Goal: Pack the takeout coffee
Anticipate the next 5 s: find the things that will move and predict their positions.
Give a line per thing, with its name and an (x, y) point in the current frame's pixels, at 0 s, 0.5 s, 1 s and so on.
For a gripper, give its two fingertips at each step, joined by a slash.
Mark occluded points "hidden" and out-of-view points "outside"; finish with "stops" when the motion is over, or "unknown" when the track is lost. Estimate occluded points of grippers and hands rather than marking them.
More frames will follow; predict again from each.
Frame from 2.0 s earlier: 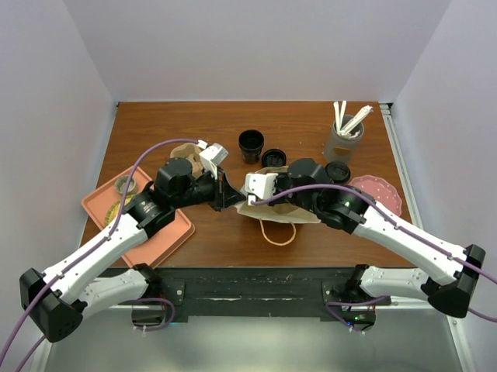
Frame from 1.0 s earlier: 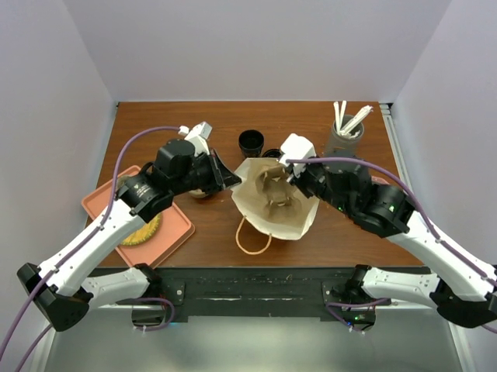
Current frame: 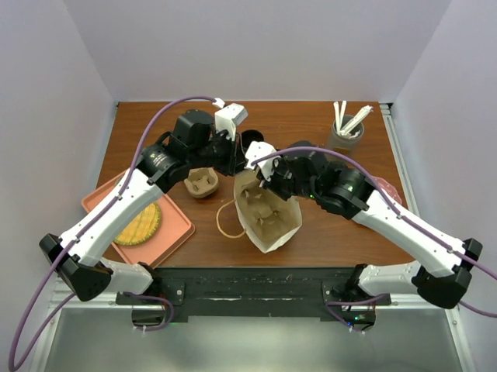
brown paper bag: (266, 209) (275, 203) (278, 199) (278, 197) (277, 197) (273, 201) (268, 206) (272, 197) (263, 196) stops
robot's left gripper: (251, 165)/(251, 165) (248, 164)/(248, 164) (248, 168)/(248, 168) (232, 166)/(246, 169) (236, 174)/(245, 177) (243, 173)/(243, 173) (238, 187)/(241, 187) (236, 181)/(237, 182) (226, 186)/(226, 186) (215, 179)/(228, 182) (215, 170)/(229, 172)
robot's right gripper: (265, 180)/(265, 180) (266, 181)/(271, 173) (261, 166)/(271, 155) (282, 163)/(297, 161) (306, 185)/(322, 185) (319, 185)/(320, 185) (309, 181)/(309, 181) (308, 180)/(308, 180) (302, 154)/(320, 155) (332, 144)/(355, 149) (336, 156)/(360, 162)

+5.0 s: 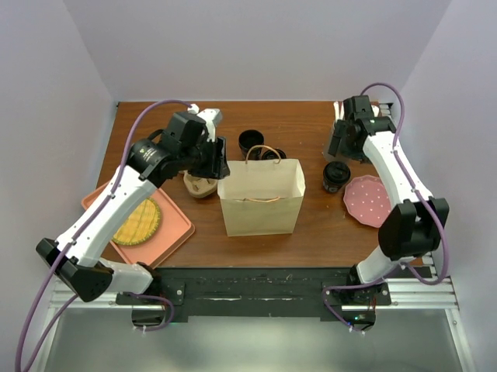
brown paper bag: (261, 198) (261, 198) (261, 198) (261, 198) (261, 198) (261, 197) (261, 201) (260, 209) (254, 220) (258, 214) (260, 208)
black lidded coffee cup: (336, 176) (336, 176) (336, 176) (336, 176) (336, 176) (333, 183) (331, 189) (329, 193) (326, 177) (319, 150) (285, 144)
robot's left gripper: (214, 170)/(228, 172) (215, 175)/(229, 177) (214, 175)/(228, 178) (214, 175)/(228, 178) (214, 175)/(228, 178) (218, 170)/(230, 172) (225, 171)/(225, 171) (223, 183)/(223, 183) (220, 185)/(220, 185) (222, 182)/(222, 182) (226, 174)/(226, 174)
robot's right gripper: (337, 155)/(361, 161) (329, 164)/(353, 169) (329, 165)/(353, 169) (328, 169)/(351, 172) (328, 169)/(350, 172) (327, 174)/(347, 177) (321, 183)/(342, 185) (324, 190)/(345, 191) (325, 174)/(347, 171) (326, 155)/(348, 146) (298, 135)/(316, 122)

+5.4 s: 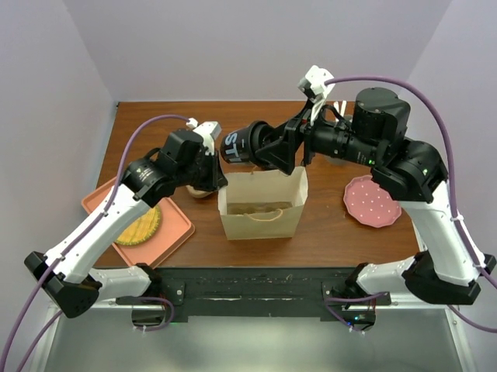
cardboard cup carrier: (261, 213) (261, 214) (261, 215) (260, 207) (261, 205) (262, 204) stops
black lidded coffee cup: (248, 145) (268, 160) (272, 166) (264, 184) (260, 195) (259, 202) (259, 208) (263, 207) (265, 207) (267, 206) (270, 205)
robot's left gripper: (225, 182)/(226, 182) (219, 183)/(227, 184) (220, 188)/(225, 188) (226, 182)/(226, 182) (225, 179)/(225, 179) (223, 186)/(223, 186) (226, 190)/(226, 190) (223, 190)/(227, 194) (221, 189)/(228, 195) (227, 195)/(227, 195) (228, 198)/(228, 198)
robot's right gripper: (259, 150)/(273, 130) (282, 171)/(297, 147) (279, 175)/(291, 150) (270, 192)/(280, 166) (253, 216)/(260, 188) (257, 217)/(263, 191) (261, 225)/(265, 200) (262, 224)/(268, 200) (261, 225)/(267, 201) (265, 218)/(271, 195) (270, 221)/(276, 198)

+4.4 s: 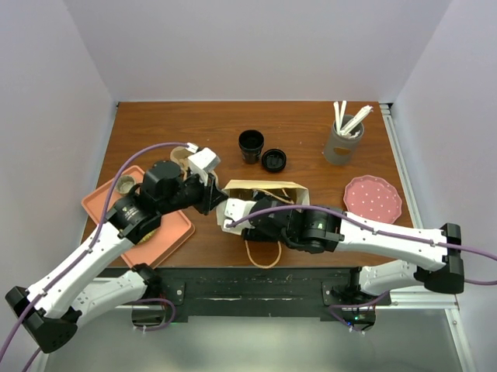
brown paper bag: (263, 208) (265, 207) (267, 206) (268, 204) (269, 203) (270, 203) (271, 203) (273, 200) (273, 201) (271, 201) (269, 202)
black lidded coffee cup: (266, 206) (269, 205) (274, 199) (270, 201) (271, 200) (271, 198) (272, 196) stops
robot's left gripper: (226, 194)/(227, 195) (227, 197)/(228, 198) (229, 199)/(229, 199) (230, 198)/(230, 198) (230, 199)/(230, 199) (232, 197)/(232, 197) (234, 197)/(234, 197) (236, 196)/(236, 196) (237, 193)/(238, 195) (225, 184)/(234, 191) (229, 192)/(232, 193)
robot's right gripper: (263, 222)/(269, 199) (270, 220)/(276, 198) (269, 212)/(273, 189) (267, 212)/(266, 190) (276, 210)/(272, 189) (278, 207)/(275, 185) stops

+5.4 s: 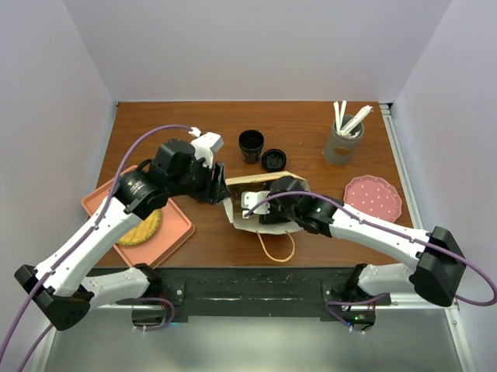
robot's left gripper: (218, 189)/(229, 194) (221, 200)/(228, 202) (232, 198)/(232, 198) (234, 200)/(234, 200) (234, 200)/(234, 200) (234, 200)/(234, 200) (236, 200)/(236, 200) (236, 200)/(237, 200) (236, 201)/(237, 201) (236, 200)/(238, 201) (239, 196)/(241, 198)
robot's right gripper: (276, 207)/(277, 186) (275, 207)/(277, 186) (277, 210)/(280, 189) (275, 209)/(278, 189) (272, 207)/(277, 186) (272, 204)/(277, 184) (272, 203)/(279, 183) (270, 201)/(276, 182) (267, 199)/(273, 180) (266, 203)/(275, 178) (269, 204)/(277, 178)

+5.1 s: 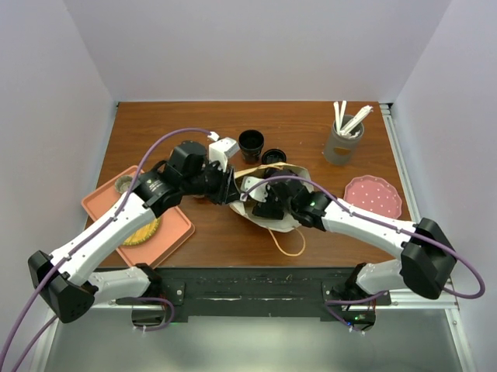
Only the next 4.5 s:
black lidded coffee cup: (275, 184) (279, 188) (281, 194) (283, 197) (285, 201) stops
robot's left gripper: (239, 195)/(241, 196) (238, 191)/(243, 193) (237, 189)/(245, 193) (234, 184)/(244, 189) (230, 175)/(243, 181) (229, 170)/(244, 177) (231, 172)/(246, 179) (219, 162)/(240, 170) (208, 156)/(235, 165) (201, 158)/(227, 169)
robot's right gripper: (270, 204)/(277, 178) (274, 209)/(281, 182) (277, 214)/(283, 186) (276, 212)/(283, 184) (275, 205)/(282, 178) (274, 197)/(281, 176) (269, 189)/(277, 167) (267, 179)/(280, 155) (267, 138)/(290, 120) (326, 98)/(346, 96)

